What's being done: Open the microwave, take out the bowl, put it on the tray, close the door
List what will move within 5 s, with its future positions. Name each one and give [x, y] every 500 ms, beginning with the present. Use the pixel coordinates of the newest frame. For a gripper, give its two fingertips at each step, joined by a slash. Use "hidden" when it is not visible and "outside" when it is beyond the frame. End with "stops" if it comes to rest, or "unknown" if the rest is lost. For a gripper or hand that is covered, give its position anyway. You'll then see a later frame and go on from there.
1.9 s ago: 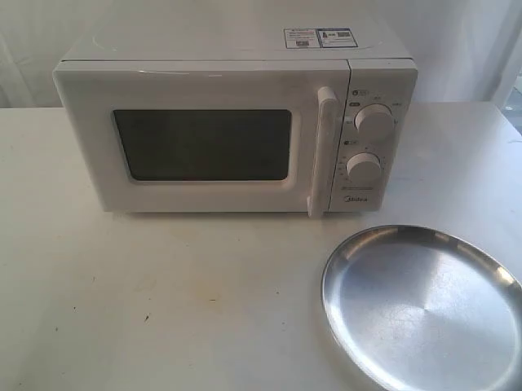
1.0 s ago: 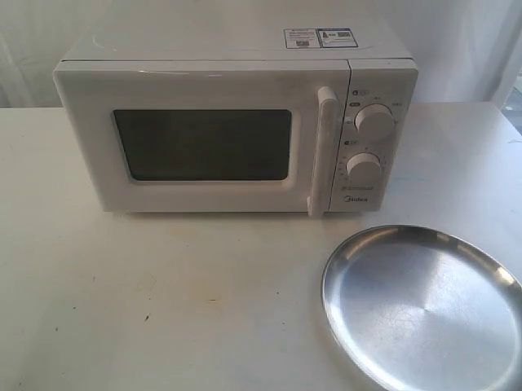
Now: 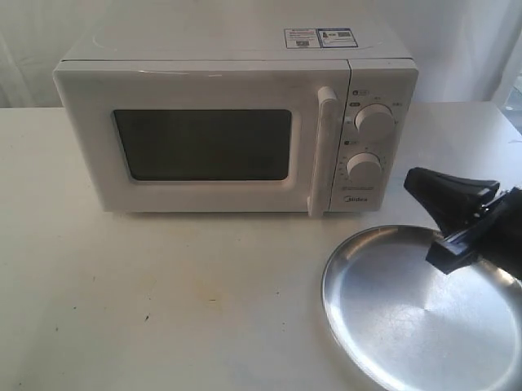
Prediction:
white microwave door: [206, 136] [206, 136] [206, 136] [206, 136] [206, 136] [205, 140] [205, 149] [203, 159] [196, 175] [183, 191] [171, 208]
robot's right gripper: [408, 171]/[408, 171] [354, 165]/[354, 165] [296, 194]/[324, 172] [317, 175]/[342, 158] [309, 180]/[319, 172] [306, 182]/[314, 173] [304, 188]/[312, 179] [278, 253]/[280, 241] [278, 262]/[279, 250] [285, 266]/[288, 256] [278, 268]/[278, 268]

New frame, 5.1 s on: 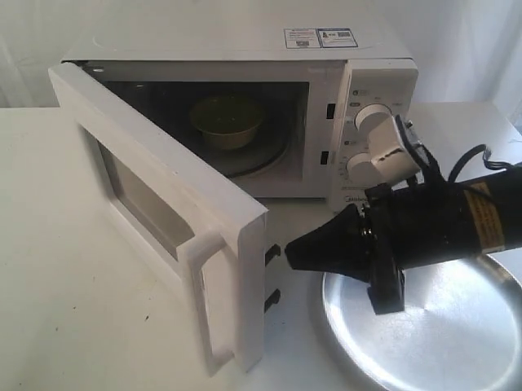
white microwave door: [168, 211] [158, 218] [149, 226] [110, 234] [65, 234] [54, 233] stops
cream bowl: [227, 122] [227, 122] [227, 122] [227, 122] hidden [227, 121] [235, 116] hidden hidden [243, 116] [246, 148]
robot's right gripper: [281, 263]/[281, 263] [277, 196]/[277, 196] [198, 270]/[198, 270] [148, 298]/[148, 298] [200, 151]/[200, 151] [192, 159]/[204, 128] [198, 162]/[207, 136] [210, 141]/[218, 113] [229, 156]/[235, 129] [233, 152]/[233, 150] [207, 163]/[209, 161]

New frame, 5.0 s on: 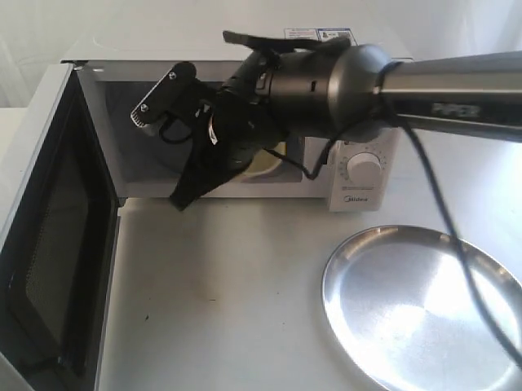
cream bowl: [246, 148] [410, 269] [412, 296] [409, 296] [410, 298] [410, 300] [410, 301] hidden [410, 301] stops
robot's right gripper: [207, 163]/[209, 161] [352, 286]/[355, 284] [385, 330]/[388, 328] [367, 332]/[372, 329] [342, 331]/[379, 304] [281, 240]/[294, 229] [129, 287]/[129, 287] [49, 270]/[50, 269] outside outside outside

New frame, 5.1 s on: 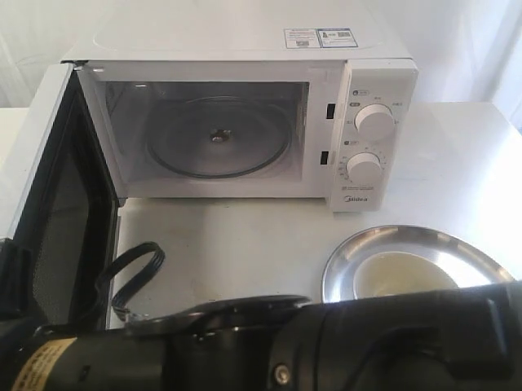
white microwave door: [57, 235] [80, 237] [145, 207] [196, 174] [205, 150] [206, 136] stops
robot's right gripper: outside outside [209, 278]/[209, 278] [278, 253]/[278, 253] [269, 132]/[269, 132] [285, 118]/[285, 118] [267, 82]/[267, 82] [275, 256]/[275, 256] [343, 223]/[344, 223] outside outside

